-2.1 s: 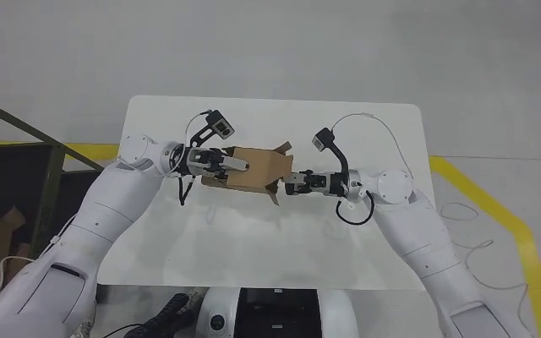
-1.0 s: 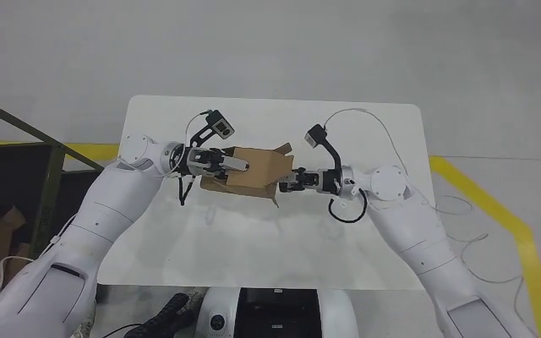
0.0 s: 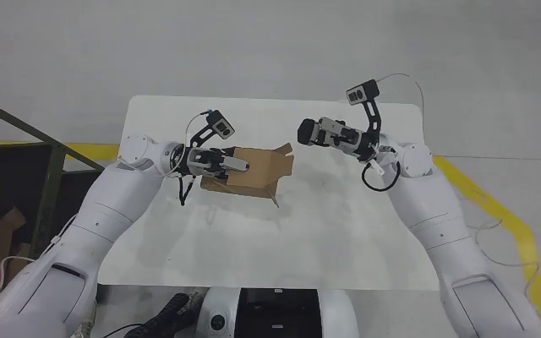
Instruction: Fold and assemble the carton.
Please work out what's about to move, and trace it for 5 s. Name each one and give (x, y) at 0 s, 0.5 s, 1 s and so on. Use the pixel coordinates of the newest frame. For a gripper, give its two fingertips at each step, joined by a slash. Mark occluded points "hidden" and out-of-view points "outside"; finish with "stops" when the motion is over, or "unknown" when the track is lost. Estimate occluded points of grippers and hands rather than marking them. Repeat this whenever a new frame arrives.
robot's right gripper: (323, 123)/(296, 129) (318, 126)/(284, 136) (311, 158)/(276, 158) (302, 172)/(268, 168) (328, 169)/(293, 164) (320, 220)/(282, 212) (302, 237)/(263, 222) (316, 201)/(277, 191) (322, 190)/(279, 178) (321, 183)/(277, 176) (313, 181)/(271, 178)

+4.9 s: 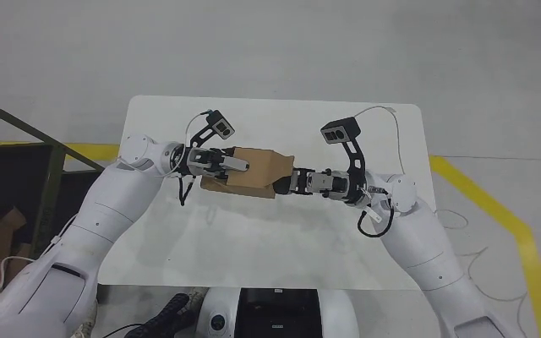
robot's right gripper: (313, 181)/(271, 178) (330, 181)/(285, 175) (309, 165)/(308, 147) (287, 166)/(303, 137) (274, 168)/(301, 143) (278, 170)/(305, 148) (274, 174)/(303, 152) (274, 179)/(303, 156) (270, 179)/(298, 156) (263, 175)/(290, 153) (277, 172)/(304, 153)

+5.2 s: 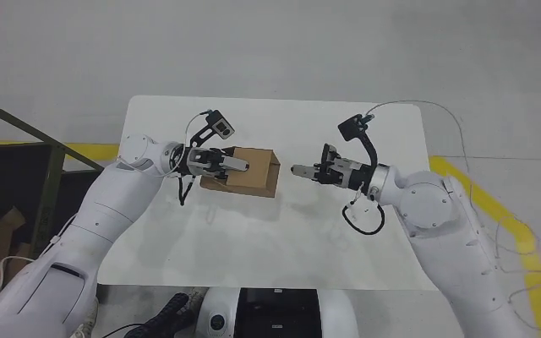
brown cardboard carton: (247, 172) (248, 177) (257, 184) (267, 186) (273, 179) (277, 173) stops
robot's left gripper: (250, 168)/(250, 168) (259, 175)/(259, 175) (265, 191)/(265, 191) (271, 191)/(274, 194) (276, 163)/(303, 187) (278, 130)/(298, 163) (234, 99)/(248, 142) (178, 90)/(193, 134) (145, 92)/(162, 135) stops
robot's right gripper: (292, 171)/(317, 154) (307, 185)/(326, 161) (310, 200)/(324, 175) (313, 203)/(325, 180) (316, 201)/(326, 179) (327, 199)/(334, 177) (308, 202)/(318, 179) (285, 205)/(302, 181) (274, 197)/(299, 173) (271, 187)/(303, 163) (271, 187)/(303, 163)

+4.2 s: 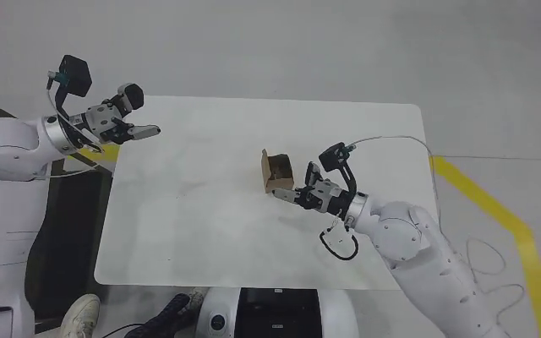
brown cardboard carton: (277, 173) (277, 173) (277, 173) (277, 173) (277, 173) (277, 172) (286, 168) (297, 162) (304, 157) stops
robot's right gripper: (273, 194)/(301, 171) (271, 187)/(303, 163) (271, 187)/(303, 163) (265, 186)/(303, 160) (256, 189)/(300, 163) (258, 187)/(303, 165) (267, 182)/(313, 166) (295, 172)/(343, 166) (315, 155)/(365, 153) (303, 156)/(356, 149) (287, 156)/(341, 147)

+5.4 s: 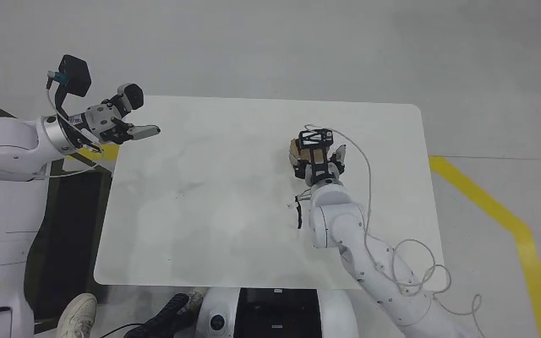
brown cardboard carton: (307, 155) (308, 155) (308, 155) (311, 155) (322, 156) (330, 161) (330, 161) (330, 160) (329, 159) (326, 159) (319, 158)
robot's right gripper: (288, 157)/(340, 151) (301, 161)/(353, 161) (290, 157)/(342, 154) (300, 155)/(352, 157) (328, 159)/(381, 169) (343, 159)/(397, 169) (325, 154)/(376, 156) (323, 156)/(369, 154) (335, 152)/(353, 152) (346, 153)/(346, 153) (344, 152)/(344, 152)

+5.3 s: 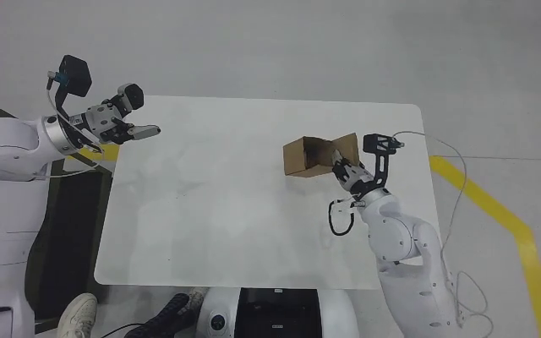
brown cardboard carton: (314, 157) (294, 157) (297, 152) (297, 152) (297, 151) (289, 154) (284, 157) (282, 157) (273, 159) (265, 161) (262, 163)
robot's left gripper: (142, 92)/(159, 134) (142, 92)/(159, 134) (142, 92)/(159, 134) (142, 92)/(159, 134) (159, 98)/(176, 146) (195, 120)/(209, 175) (214, 136)/(223, 195) (217, 135)/(229, 195) (233, 146)/(240, 202) (238, 144)/(245, 199) (241, 147)/(248, 202)
robot's right gripper: (333, 151)/(333, 151) (313, 151)/(313, 151) (315, 147)/(316, 147) (315, 147)/(316, 147) (316, 151)/(316, 151) (300, 158)/(300, 159) (300, 158)/(300, 158) (294, 158)/(294, 158) (289, 158)/(289, 158) (280, 162)/(280, 162) (277, 163)/(277, 163)

